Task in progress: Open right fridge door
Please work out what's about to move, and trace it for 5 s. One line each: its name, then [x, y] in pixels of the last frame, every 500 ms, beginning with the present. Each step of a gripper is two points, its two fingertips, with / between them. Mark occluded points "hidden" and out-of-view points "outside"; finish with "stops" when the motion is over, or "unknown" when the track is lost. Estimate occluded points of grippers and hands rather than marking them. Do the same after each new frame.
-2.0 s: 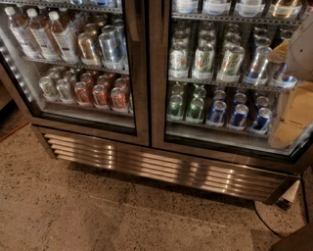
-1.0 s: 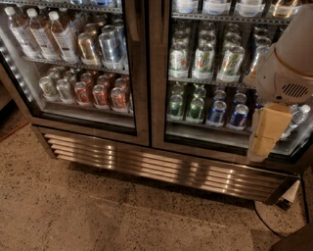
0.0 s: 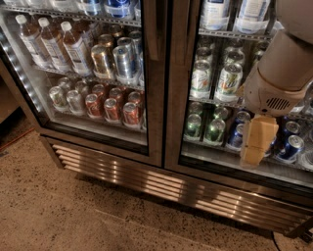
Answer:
robot gripper: [237, 94]/[247, 167] [244, 96]/[257, 166] [251, 99]/[267, 166] [239, 106]/[267, 172] [239, 118]/[267, 193] [232, 119]/[260, 195] [211, 124]/[242, 203] [210, 124]/[245, 203] [211, 124]/[255, 201] [209, 125]/[253, 201] [209, 124]/[251, 200]

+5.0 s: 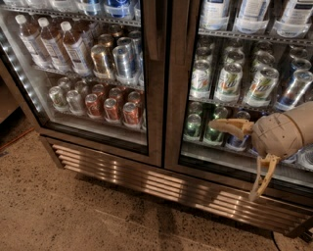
steel-framed glass fridge door: [244, 95] [244, 95] [244, 95] [244, 95] [244, 95] [244, 95] [244, 95] [244, 95] [249, 100] [252, 103] [244, 100]
robot gripper: [209, 124]/[251, 200] [215, 123]/[248, 203] [221, 123]/[246, 203] [227, 120]/[244, 204] [228, 112]/[246, 203] [230, 103]/[249, 201] [235, 92]/[253, 199] [236, 85]/[255, 197] [232, 88]/[255, 195] [231, 88]/[256, 193] [235, 80]/[260, 191]

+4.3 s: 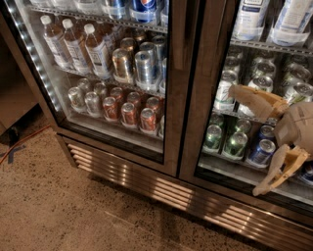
steel-framed glass fridge door: [255, 104] [247, 101] [238, 98] [233, 96] stops
robot gripper: [230, 90]/[254, 193] [234, 83]/[259, 191] [237, 75]/[263, 189] [238, 71]/[264, 186] [233, 72]/[258, 180] [229, 74]/[252, 173] [217, 78]/[240, 173] [201, 83]/[224, 175] [185, 89]/[208, 178] [193, 88]/[208, 177] [200, 87]/[208, 176]

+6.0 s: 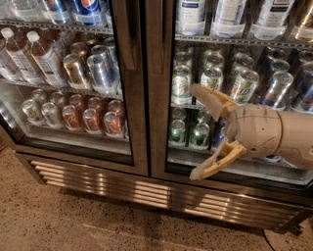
steel-framed glass fridge door: [233, 96] [233, 96] [233, 96] [233, 96] [233, 96] [233, 96] [233, 96] [232, 100] stops
robot gripper: [191, 88]/[191, 177] [188, 87]/[182, 178] [186, 85]/[173, 178] [184, 83]/[166, 178] [182, 81]/[163, 178] [181, 79]/[161, 178] [179, 79]/[159, 178] [179, 79]/[160, 176] [179, 79]/[160, 175] [178, 64]/[154, 173] [177, 59]/[152, 172]

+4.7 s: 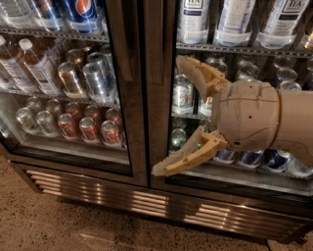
steel-framed glass fridge door: [232, 102] [232, 102] [232, 102] [239, 105] [245, 107] [249, 109] [249, 109] [249, 109] [247, 108] [244, 106] [241, 102]
robot gripper: [178, 59]/[153, 172] [176, 54]/[150, 162] [173, 38]/[145, 131] [179, 41]/[146, 131] [185, 43]/[148, 130] [188, 45]/[147, 123] [188, 47]/[144, 101] [187, 47]/[152, 83] [182, 48]/[152, 78] [175, 50]/[150, 79] [171, 52]/[149, 79]

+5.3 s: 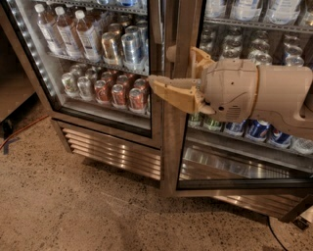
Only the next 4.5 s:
steel-framed glass fridge door: [239, 99] [187, 89] [171, 87] [171, 88] [172, 88] [173, 89] [173, 90] [176, 88] [187, 87] [207, 91]
robot gripper: [168, 53]/[149, 79] [152, 72]/[147, 82] [146, 78]/[145, 83] [144, 79]/[143, 84] [145, 95]/[144, 101] [147, 132]/[145, 138] [146, 134]/[144, 140] [145, 163]/[144, 169] [144, 173]/[143, 178] [143, 179]/[142, 184]

